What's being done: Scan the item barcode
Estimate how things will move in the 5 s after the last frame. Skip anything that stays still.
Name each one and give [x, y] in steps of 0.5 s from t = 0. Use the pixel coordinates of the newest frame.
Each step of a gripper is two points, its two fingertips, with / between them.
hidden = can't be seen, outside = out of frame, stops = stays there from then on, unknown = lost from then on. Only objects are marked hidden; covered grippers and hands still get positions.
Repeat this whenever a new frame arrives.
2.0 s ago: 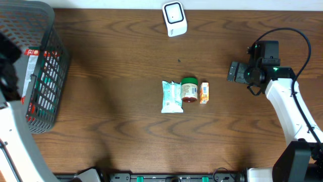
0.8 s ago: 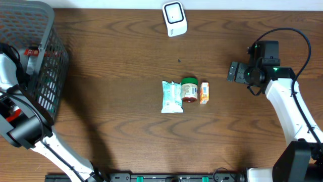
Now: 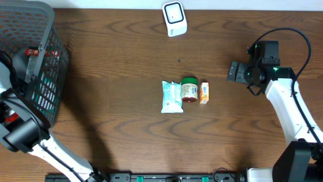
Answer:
red snack bag: [13, 107] hidden [12, 35] [121, 66] [144, 80] [143, 79] [144, 79] [144, 79] [143, 79] [142, 79] hidden
robot's left gripper: [19, 105]/[20, 105] outside [11, 36]/[12, 36] [117, 60]/[118, 59] [142, 73]/[142, 73] [131, 76]/[138, 72] [125, 71]/[131, 69] [142, 76]/[143, 76] [137, 83]/[138, 83] [143, 73]/[144, 73] [149, 83]/[150, 83]

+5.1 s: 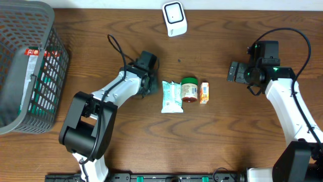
red snack bag: hidden [137, 80] [137, 80] [136, 83] [134, 87] [132, 92] [122, 99] [123, 99] stops
robot's left gripper: [146, 90]/[147, 90] [139, 83]/[140, 83] [142, 55]/[143, 55] [142, 75]/[143, 75] [147, 72]/[147, 72] [143, 80]/[144, 80] [134, 100]/[135, 100] [126, 86]/[127, 86] [124, 87]/[127, 87] [128, 96]/[129, 96] [129, 94]/[132, 93]

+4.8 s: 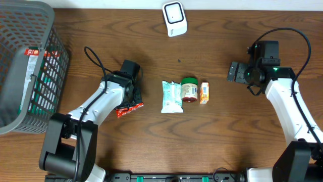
red snack bag: [124, 97] [124, 97] [124, 97] [131, 95] [134, 94] [135, 94] [140, 92] [149, 92] [153, 92] stops
robot's left gripper: [130, 102]/[131, 102] [114, 84]/[122, 82] [103, 97]/[112, 93] [116, 94]/[125, 91] [119, 93]/[128, 90] [110, 94]/[118, 92] [118, 98]/[126, 96] [129, 98]/[137, 96] [130, 96]/[140, 95] [70, 31]/[91, 25] outside/[3, 31]

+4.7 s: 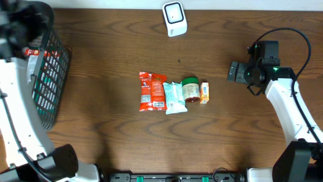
red stick sachet: [42, 53] [42, 53] [42, 53] [42, 53] [42, 53] [42, 53] [42, 53] hidden [17, 50] [20, 61] [19, 72]
robot's left gripper: [14, 34]/[38, 19] outside/[9, 32] [24, 61]/[32, 46] [32, 62]/[39, 49] [33, 63]/[39, 52] [32, 61]/[37, 51] [34, 59]/[38, 50] [37, 54]/[37, 54] [5, 40]/[6, 39] [6, 48]/[7, 48] outside

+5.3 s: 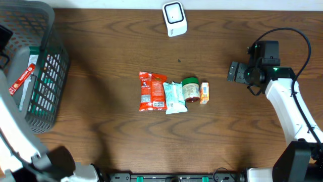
red stick sachet: [22, 79] [22, 79] [22, 79] [22, 78] [18, 68] [36, 61] [68, 70] [106, 83] [122, 87] [122, 87] [122, 92]
robot's left gripper: outside [13, 77]/[15, 60] [22, 80]/[19, 65] [24, 78]/[23, 72] [18, 73]/[18, 72] [2, 56]/[2, 54] [88, 78]/[90, 77] [108, 95]/[109, 95] [112, 93]/[113, 93] [112, 94]/[113, 94] [111, 103]/[112, 103]

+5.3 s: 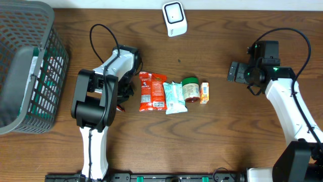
red stick sachet: [123, 96] [123, 95] [124, 93] [125, 90] [125, 90] [125, 89] hidden hidden hidden hidden [113, 90]
robot's left gripper: [109, 105]/[114, 104] [108, 103]/[116, 102] [111, 96]/[118, 95] [115, 94]/[121, 92] [116, 93]/[122, 91] [119, 91]/[120, 91] [109, 87]/[109, 87] [103, 90]/[104, 90] [108, 89]/[109, 89] [112, 88]/[119, 86] [108, 82]/[109, 82]

